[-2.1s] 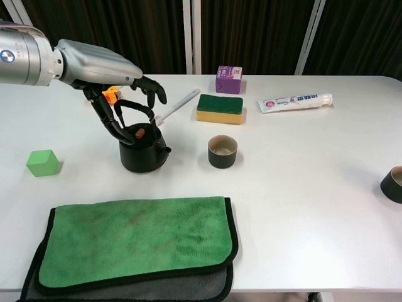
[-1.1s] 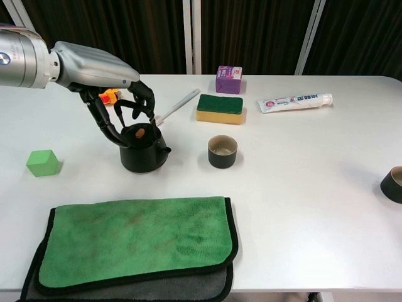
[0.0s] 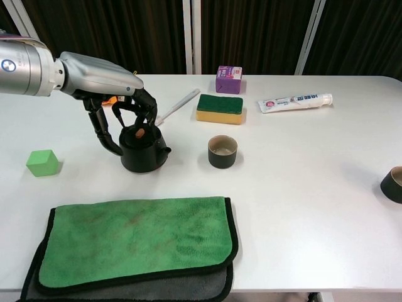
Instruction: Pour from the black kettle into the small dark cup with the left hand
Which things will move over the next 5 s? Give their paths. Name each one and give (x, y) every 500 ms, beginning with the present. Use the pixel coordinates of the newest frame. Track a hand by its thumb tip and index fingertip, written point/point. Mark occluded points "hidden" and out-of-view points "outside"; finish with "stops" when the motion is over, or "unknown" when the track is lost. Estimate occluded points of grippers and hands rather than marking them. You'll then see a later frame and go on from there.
black kettle: (142, 142) (142, 142) (142, 143) (138, 147) (134, 149) (132, 152) (131, 152) (130, 153) (124, 156) (122, 155) (128, 148)
five-fingered robot hand: (121, 154)/(151, 126) (120, 155)/(145, 129) (120, 158)/(139, 134) (119, 157)/(134, 135) (119, 158)/(128, 135) (118, 161)/(123, 135) (115, 164)/(118, 137) (112, 165)/(114, 136) (113, 164)/(112, 132) (129, 158)/(117, 125) (152, 139)/(126, 115)

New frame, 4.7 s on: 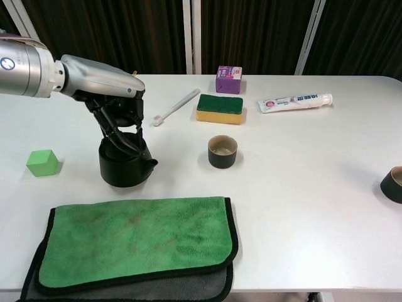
black kettle: (124, 153) (131, 145) (138, 131) (140, 125) (141, 122) (143, 120) (154, 117) (166, 113) (175, 112) (183, 112) (187, 111)
five-fingered robot hand: (138, 155)/(119, 122) (161, 128)/(131, 109) (173, 111)/(138, 94) (176, 100)/(141, 87) (170, 105)/(141, 84) (169, 104)/(142, 82) (181, 104)/(154, 80) (193, 102)/(169, 77) (203, 104)/(180, 78) (211, 109)/(191, 82) (215, 110)/(196, 83)

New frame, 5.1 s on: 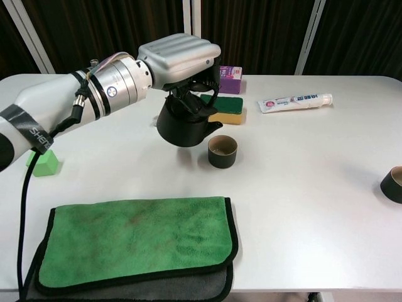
black kettle: (187, 111) (189, 109) (191, 107) (190, 106) (191, 106) (190, 106) stops
five-fingered robot hand: (216, 111)/(197, 84) (218, 110)/(202, 82) (220, 111)/(205, 84) (219, 111)/(205, 84) (220, 111)/(207, 85) (219, 111)/(206, 85) (219, 110)/(206, 84) (217, 109)/(205, 83) stops

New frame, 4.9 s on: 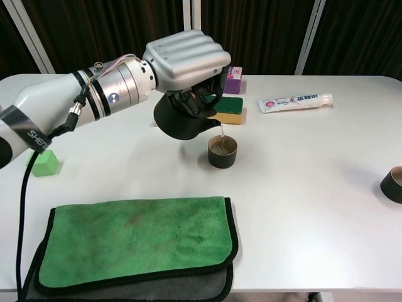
black kettle: (186, 106) (193, 101) (178, 98) (136, 101) (101, 111) (104, 120) (104, 126) (106, 133) (107, 139) (106, 141) (106, 142)
five-fingered robot hand: (215, 113)/(202, 87) (222, 100)/(204, 73) (205, 91)/(181, 65) (158, 92)/(131, 68) (121, 100)/(93, 79) (124, 109)/(96, 90) (123, 115)/(96, 97) (125, 121)/(97, 103) (129, 122)/(98, 107) (129, 114)/(99, 110) (129, 111)/(100, 111)

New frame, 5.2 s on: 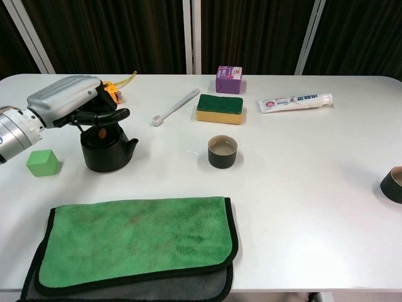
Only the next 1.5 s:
five-fingered robot hand: (129, 112)/(100, 111) (128, 108)/(105, 111) (112, 91)/(113, 80) (90, 69)/(109, 42)

